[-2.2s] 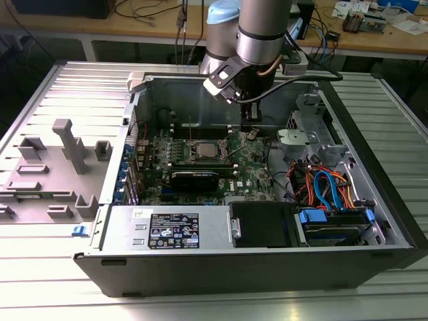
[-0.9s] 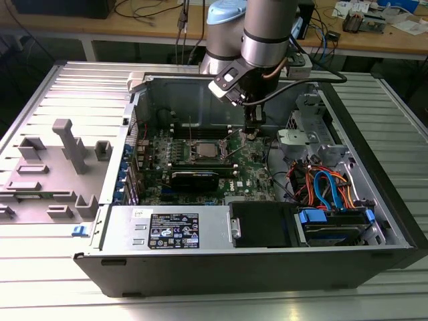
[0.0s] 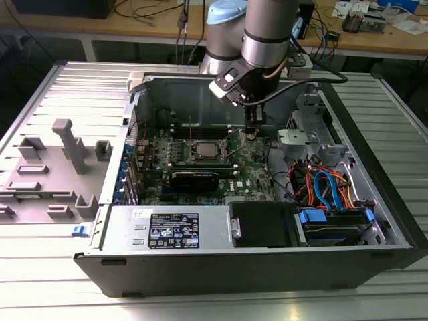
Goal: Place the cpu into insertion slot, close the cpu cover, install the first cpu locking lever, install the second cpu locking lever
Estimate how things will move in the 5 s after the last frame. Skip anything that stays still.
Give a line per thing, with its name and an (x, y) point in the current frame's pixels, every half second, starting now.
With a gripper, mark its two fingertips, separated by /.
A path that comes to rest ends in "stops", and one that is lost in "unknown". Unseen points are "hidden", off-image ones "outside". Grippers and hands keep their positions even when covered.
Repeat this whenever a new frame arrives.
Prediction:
metal CPU socket cover: (233, 143) (233, 143) (233, 143) (233, 143) (233, 143) (233, 143) (233, 143) (233, 143) (231, 142) (228, 141) (224, 140)
gripper: (249, 132)/(249, 132) (251, 132)/(251, 132) (253, 132)/(253, 132) (253, 132)/(253, 132) (253, 132)/(253, 132) (253, 132)/(253, 132) (254, 132)/(254, 132) (253, 137)/(253, 137) (243, 137)/(243, 137) (239, 137)/(239, 137) (232, 137)/(232, 137)

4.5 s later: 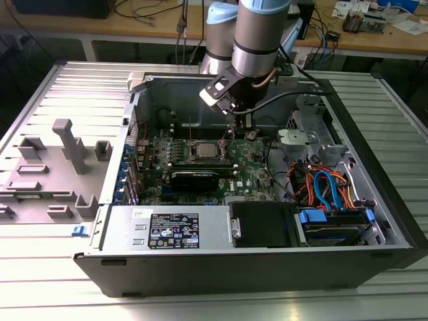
metal CPU socket cover: (228, 141) (224, 140) (220, 141) (217, 144) (213, 146) (209, 149) stops
gripper: (239, 137)/(239, 137) (232, 137)/(232, 137) (230, 137)/(230, 137) (230, 137)/(230, 137) (224, 138)/(224, 137) (216, 141)/(216, 140) (211, 142)/(211, 142) (204, 144)/(204, 144) (200, 146)/(200, 146) stops

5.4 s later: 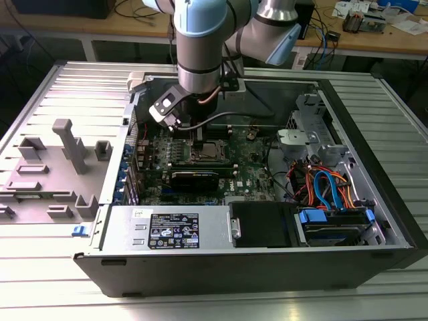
gripper: (198, 147)/(198, 147) (204, 147)/(204, 147) (208, 147)/(208, 147) (208, 147)/(208, 147) (208, 147)/(208, 147) (208, 145)/(208, 145) (209, 140)/(209, 140) (209, 136)/(209, 136) stops

